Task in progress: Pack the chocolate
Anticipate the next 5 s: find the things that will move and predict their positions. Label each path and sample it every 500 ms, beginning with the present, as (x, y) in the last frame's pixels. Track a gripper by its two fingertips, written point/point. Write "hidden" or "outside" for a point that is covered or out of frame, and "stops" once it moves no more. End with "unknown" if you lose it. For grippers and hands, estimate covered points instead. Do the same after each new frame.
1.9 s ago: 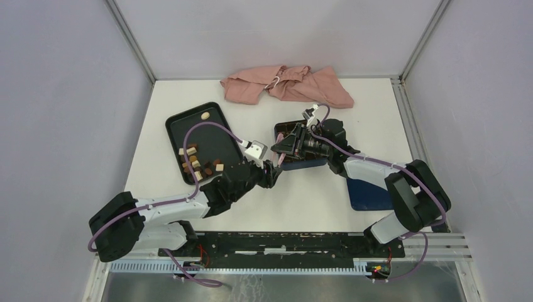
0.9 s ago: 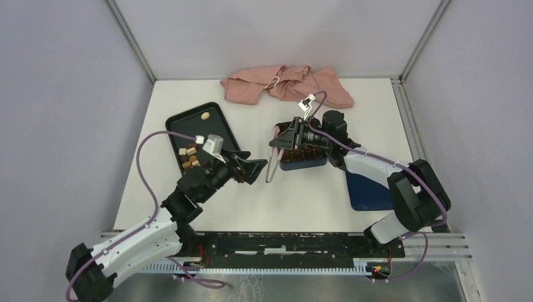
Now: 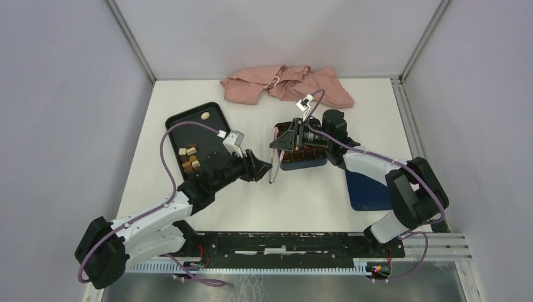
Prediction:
robot's left gripper: (262, 162)/(271, 164) (274, 155)/(278, 156) (274, 152)/(274, 152) (262, 150)/(262, 150) (269, 150)/(269, 150) (270, 148)/(270, 148) (269, 145)/(269, 145) (245, 143)/(254, 149) (262, 161)/(270, 170) (278, 157)/(285, 165) (288, 156)/(291, 160)
robot's right gripper: (270, 144)/(272, 143) (271, 145)/(273, 144) (270, 144)/(274, 141) (275, 142)/(277, 131) (274, 151)/(270, 141) (270, 148)/(270, 148) (271, 146)/(271, 146) (277, 145)/(277, 145) (277, 142)/(277, 142) stops

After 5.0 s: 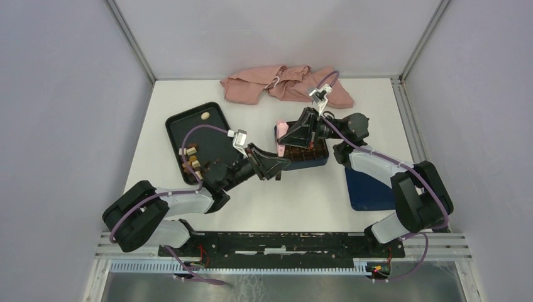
pink-tipped tongs: (281, 150) (281, 149) (280, 148) (274, 144) (237, 126) (214, 133) (204, 124) (201, 122) stops
robot's left gripper: (288, 156)/(291, 160) (289, 154)/(292, 158) (289, 152)/(291, 155) (284, 150)/(285, 152) (245, 134)/(248, 133) (214, 143)/(219, 142) (202, 140)/(207, 139) (198, 133)/(204, 132) (195, 132)/(202, 131) (199, 132)/(206, 130) (200, 129)/(207, 128)
robot's right gripper: (277, 140)/(277, 140) (278, 138)/(278, 138) (278, 137)/(278, 137) (282, 142)/(279, 136) (291, 133)/(290, 124) stops

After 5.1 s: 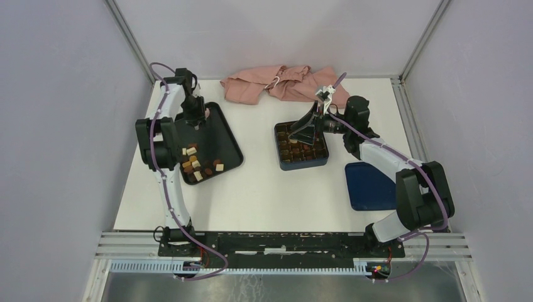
pink-tipped tongs: (202, 119) (205, 122) (205, 124) (203, 134) (203, 141) (205, 145) (210, 150) (218, 153) (228, 154) (266, 143) (275, 137)
robot's left gripper: (201, 128)/(207, 127) (203, 132)/(209, 130) (204, 131)/(209, 130) (201, 144)/(206, 143) (202, 152)/(207, 151) (205, 154)/(211, 153) (208, 160)/(214, 159) (211, 163)/(216, 162) (225, 164)/(230, 164) (264, 153)/(270, 153) (272, 146)/(277, 147)
robot's right gripper: (289, 136)/(291, 127) (289, 135)/(291, 127) (289, 135)/(291, 127) (289, 136)/(292, 127) (294, 131)/(299, 121) (299, 131)/(306, 121) (308, 130)/(317, 120) stops

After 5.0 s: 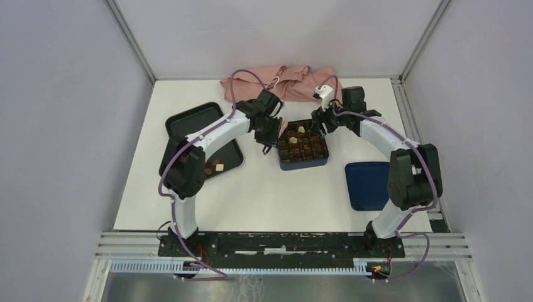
pink-tipped tongs: (276, 137) (276, 137) (269, 140) (244, 149) (219, 158) (210, 156) (206, 143) (205, 144) (203, 147) (209, 152) (215, 157)
black tray: (204, 143) (204, 143) (204, 143) (204, 143) (204, 143) (204, 143) (204, 143) (204, 143) (204, 143) (215, 141) (222, 139)
square white chocolate: (220, 167) (220, 167) (220, 167) (220, 167) (220, 167) (220, 167) (220, 167) (220, 167) (220, 167) (237, 160) (247, 155)
robot's left gripper: (271, 146)/(277, 147) (270, 147)/(276, 149) (270, 147)/(276, 148) (240, 155)/(245, 155) (215, 169)/(221, 168) (209, 167)/(214, 166) (209, 154)/(213, 152) (206, 155)/(210, 154) (206, 157)/(210, 156) (207, 159)/(212, 158) (218, 168)/(222, 167)
robot's right gripper: (311, 130)/(320, 120) (311, 130)/(320, 120) (311, 130)/(320, 120) (310, 130)/(319, 120) (308, 131)/(316, 121) (291, 146)/(294, 133) (245, 151)/(247, 143) (239, 146)/(246, 141) (238, 149)/(241, 148) (253, 136)/(254, 136) (261, 131)/(267, 123)

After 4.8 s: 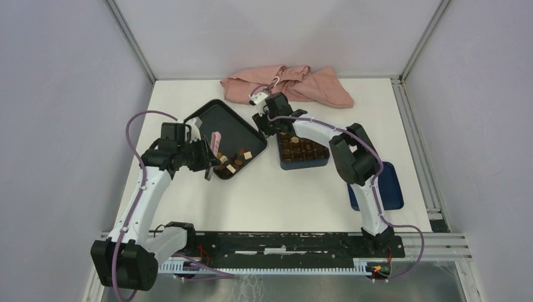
pink-tipped tongs: (212, 155) (218, 159) (224, 159) (226, 159) (227, 159) (227, 161) (227, 162) (227, 160) (229, 155) (240, 152) (258, 153)
robot's left gripper: (215, 164)/(219, 163) (219, 169)/(224, 168) (221, 170)/(226, 170) (220, 167)/(226, 168) (222, 169)/(229, 170) (222, 170)/(229, 171) (223, 171)/(228, 172) (223, 171)/(228, 171) (225, 167)/(230, 167) (240, 161)/(244, 161) (258, 161)/(263, 161)
robot's right gripper: (260, 133)/(266, 127) (264, 133)/(267, 122) (286, 148)/(288, 134) (287, 153)/(288, 140) (287, 154)/(288, 140) (287, 154)/(288, 141) (287, 153)/(288, 140) (290, 151)/(291, 138) (307, 133)/(315, 121) (320, 133)/(328, 130) (323, 132)/(324, 132)

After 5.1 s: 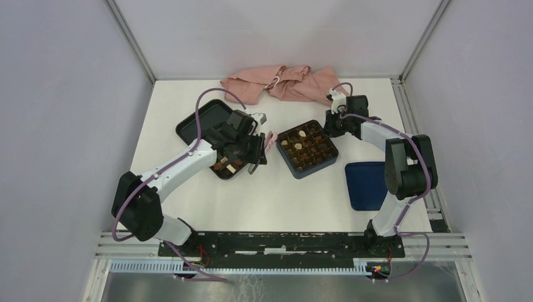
pink-tipped tongs: (262, 153) (267, 154) (274, 156) (275, 160) (277, 162) (277, 162) (265, 148) (255, 151) (248, 159) (243, 157) (234, 156)
round white chocolate: (302, 133) (305, 132) (300, 129) (298, 130) (298, 131) (297, 132) (292, 135) (292, 134) (291, 140) (304, 134) (307, 132)
small caramel chocolate: (284, 143) (287, 143) hidden hidden hidden hidden (277, 151) (277, 151) (278, 157) (287, 144) (288, 138)
robot's left gripper: (262, 161)/(266, 162) (266, 163)/(271, 164) (272, 165)/(276, 167) (272, 169)/(276, 171) (271, 172)/(275, 174) (270, 170)/(278, 173) (260, 154)/(268, 156) (247, 158)/(255, 160) (241, 166)/(249, 168) (235, 165)/(243, 166) (229, 162)/(237, 162)
robot's right gripper: (323, 132)/(324, 132) (326, 129)/(327, 129) (321, 123)/(322, 122) (320, 124)/(320, 124) (320, 124)/(320, 124) (319, 125)/(319, 124) (314, 126)/(314, 126) (312, 124)/(313, 124) (312, 129)/(312, 129) (324, 132)/(324, 132) (327, 134)/(329, 134)

